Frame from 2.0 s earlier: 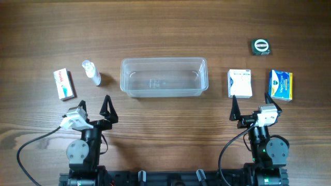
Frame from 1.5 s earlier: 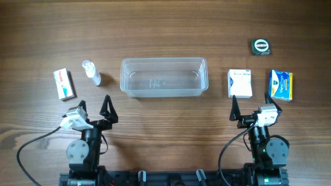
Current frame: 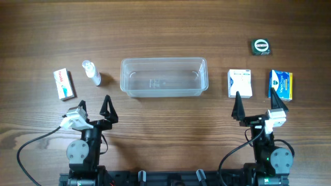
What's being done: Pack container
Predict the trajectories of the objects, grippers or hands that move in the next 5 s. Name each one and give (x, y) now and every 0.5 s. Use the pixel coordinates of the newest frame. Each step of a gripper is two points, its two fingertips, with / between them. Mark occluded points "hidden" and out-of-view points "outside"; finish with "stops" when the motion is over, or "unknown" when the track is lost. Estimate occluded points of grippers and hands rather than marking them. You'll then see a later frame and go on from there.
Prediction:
white medicine box: (240, 84) (240, 84) (240, 84) (240, 84) (240, 84) (240, 84) (241, 82) (233, 72) (189, 72) (191, 76) (191, 79)
robot's right gripper: (239, 92)/(270, 88) (234, 66)/(263, 62) (229, 67)/(253, 68) (236, 78)/(260, 79) (228, 81)/(251, 80) (229, 82)/(252, 80) (231, 85)/(247, 84) (231, 64)/(245, 65) (175, 67)/(190, 68) (181, 75)/(197, 76) (182, 75)/(199, 74)

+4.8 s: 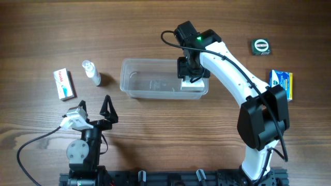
white medicine box: (192, 78) (190, 81) (189, 83) (189, 83) (189, 83) (189, 83) (189, 83) (189, 83) (190, 83) (191, 85) (192, 85)
blue and yellow VapoDrops box: (281, 85) (281, 85) (281, 85) (281, 85) (280, 85) (280, 85) (239, 71) (204, 62) (195, 73) (195, 79) (189, 78)
robot's right gripper: (183, 75)/(199, 75) (181, 73)/(199, 72) (246, 52)/(271, 55) (275, 73)/(302, 78) (272, 82)/(297, 87) (271, 85)/(288, 89) (257, 64)/(274, 69) (192, 61)/(211, 64) (185, 72)/(203, 75) (185, 77)/(204, 79) (183, 71)/(201, 74)

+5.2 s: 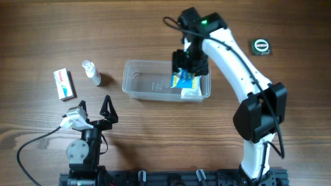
blue and yellow VapoDrops box: (184, 75) (180, 77) (177, 79) (173, 81) (171, 83) (169, 84) stops
robot's right gripper: (173, 74)/(192, 76) (162, 75)/(182, 77) (164, 78)/(183, 80) (164, 79)/(183, 81) (163, 79)/(184, 81) (173, 71)/(197, 73) (282, 22)/(311, 23) (251, 39)/(274, 37) (251, 43)/(275, 39) (249, 47)/(272, 44) (249, 47)/(272, 44)

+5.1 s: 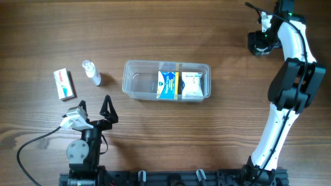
small dark green box with white ring: (261, 47) (261, 47) (260, 48) (250, 49) (215, 59) (199, 72) (196, 78) (193, 79) stops
robot's right gripper: (249, 47)/(271, 45) (248, 49)/(270, 47) (251, 50)/(266, 49) (247, 40)/(262, 41) (205, 59)/(222, 60) (189, 69)/(205, 71) (189, 79)/(205, 80) (186, 77)/(207, 77) (208, 39)/(235, 41) (289, 27)/(315, 41) (294, 22)/(319, 35)

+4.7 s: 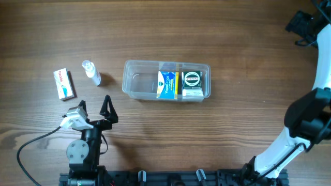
robot's left gripper: (84, 101)/(107, 96) (80, 99)/(103, 93) (34, 112)/(69, 99) (57, 62)/(87, 52) (70, 62)/(97, 53) (29, 80)/(51, 60) (42, 91)/(65, 79) (48, 89)/(72, 79) (54, 88)/(76, 78) (54, 89)/(76, 81) (58, 87)/(72, 82)

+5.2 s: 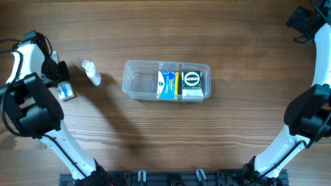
white Panadol box: (64, 84) (43, 65) (119, 39) (140, 75) (141, 76) (141, 76) (141, 76) (141, 76) (141, 77) (143, 82) (144, 85)
robot's left gripper: (60, 86)/(69, 83) (38, 64)/(51, 60) (109, 39)/(125, 39) (121, 48)/(137, 47) (129, 55)/(146, 54) (130, 62)/(148, 59) (131, 69)/(149, 66) (132, 71)/(150, 69) (136, 72)/(147, 71) (137, 78)/(149, 77) (138, 83)/(149, 82)

